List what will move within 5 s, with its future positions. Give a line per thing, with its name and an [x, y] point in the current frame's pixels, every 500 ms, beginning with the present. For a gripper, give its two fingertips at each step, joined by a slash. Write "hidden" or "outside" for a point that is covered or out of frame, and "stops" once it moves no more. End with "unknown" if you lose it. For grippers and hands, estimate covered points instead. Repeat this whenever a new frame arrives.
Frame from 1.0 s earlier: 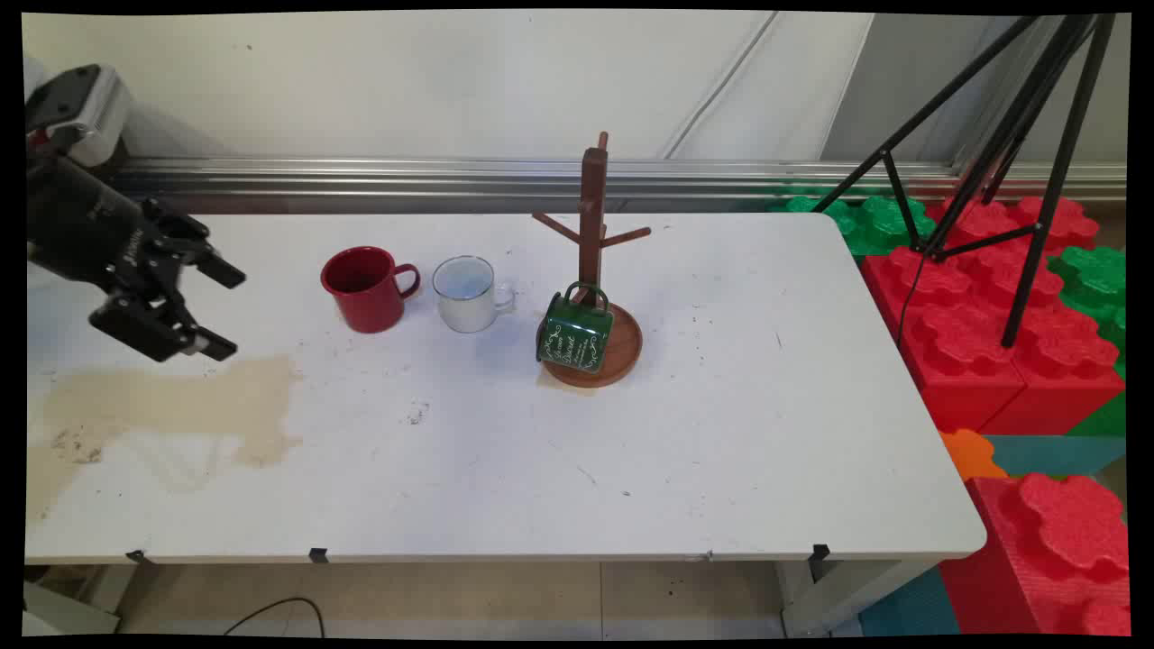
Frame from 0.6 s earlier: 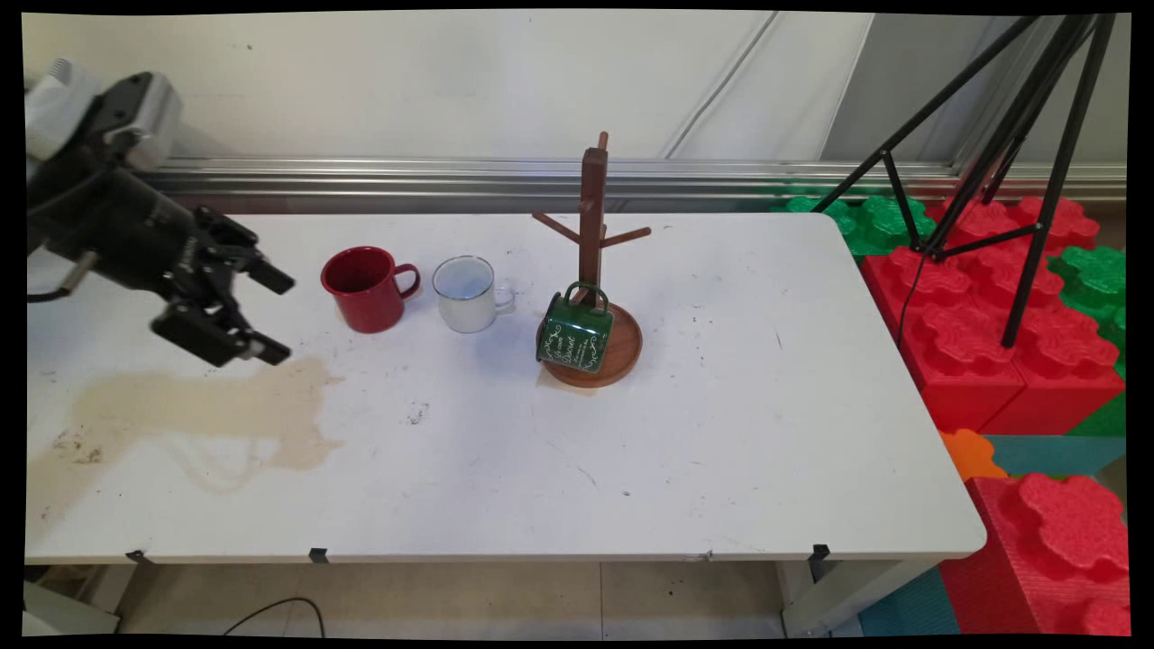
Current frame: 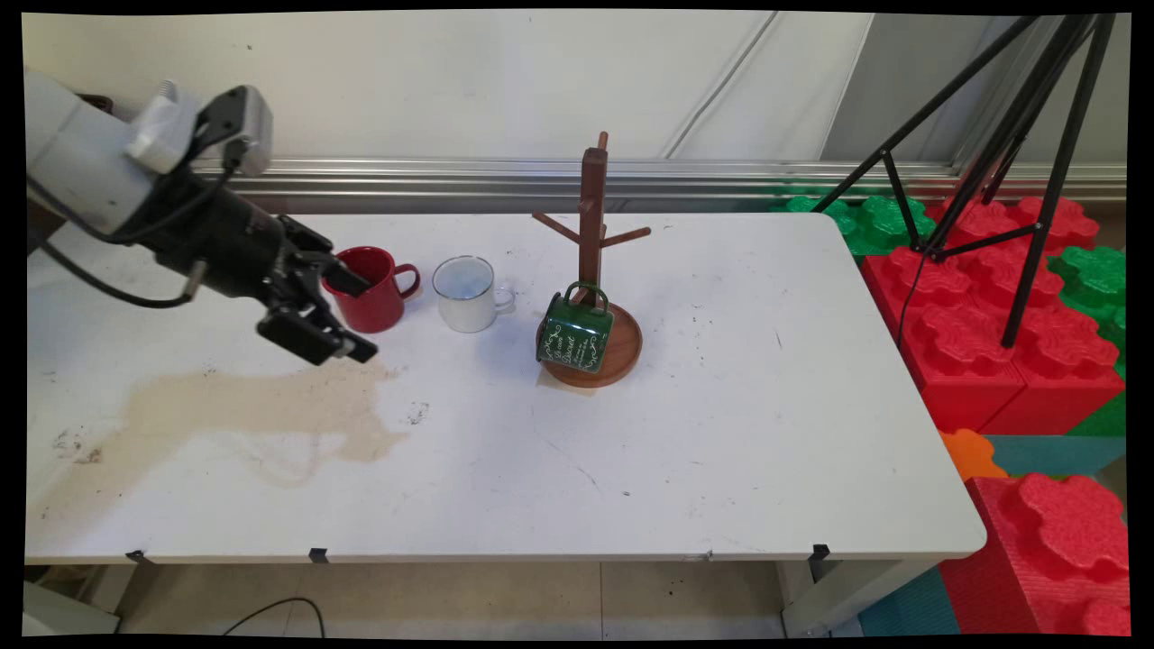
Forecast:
robot gripper: [373, 352]/[366, 287] [421, 350]/[405, 290] [456, 353]/[438, 295] [493, 352]/[472, 296] [519, 355]/[496, 300] [536, 364]/[513, 309] [553, 367]/[531, 315] [569, 373]/[546, 320] [579, 378]/[558, 326] [578, 371]/[562, 335] [567, 358]/[562, 346]

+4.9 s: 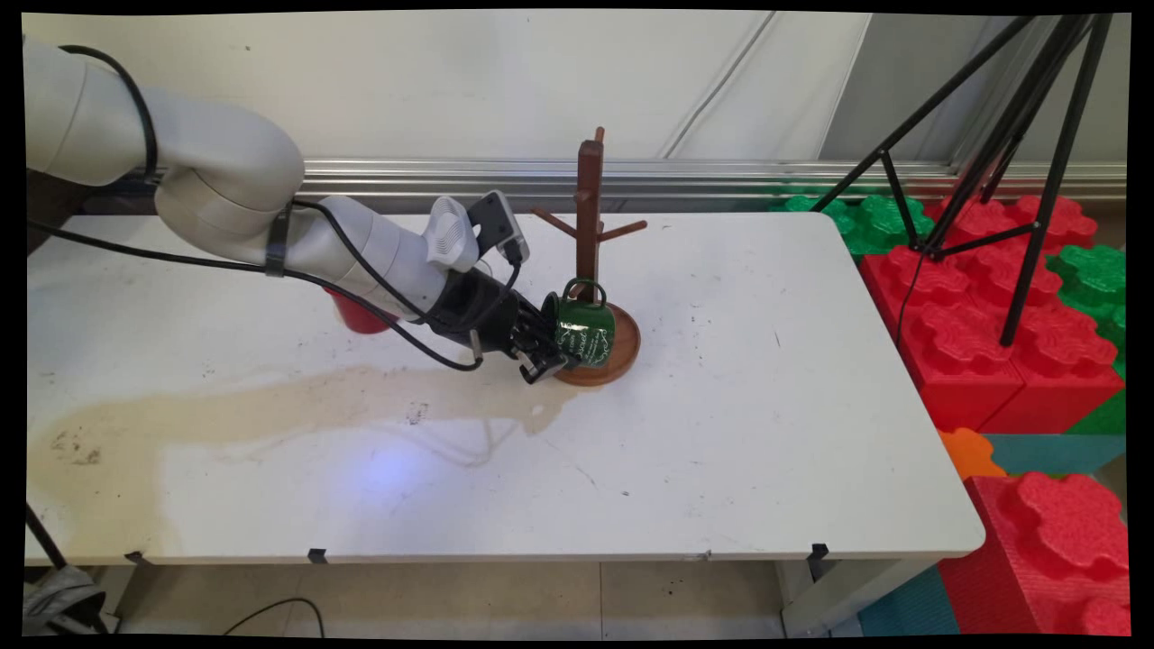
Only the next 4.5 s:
green mug with lettering: [579, 328] [568, 325] [566, 326] [549, 335] [532, 343] [469, 336] [400, 335] [377, 346] [381, 351] [386, 353]
robot gripper: [570, 359]/[564, 346] [561, 357]/[555, 345] [559, 361]/[554, 348] [539, 370]/[535, 356] [518, 379]/[516, 365] [451, 372]/[451, 357] [379, 366]/[381, 352] [358, 373]/[361, 359] [365, 377]/[367, 363] [371, 379]/[373, 364]

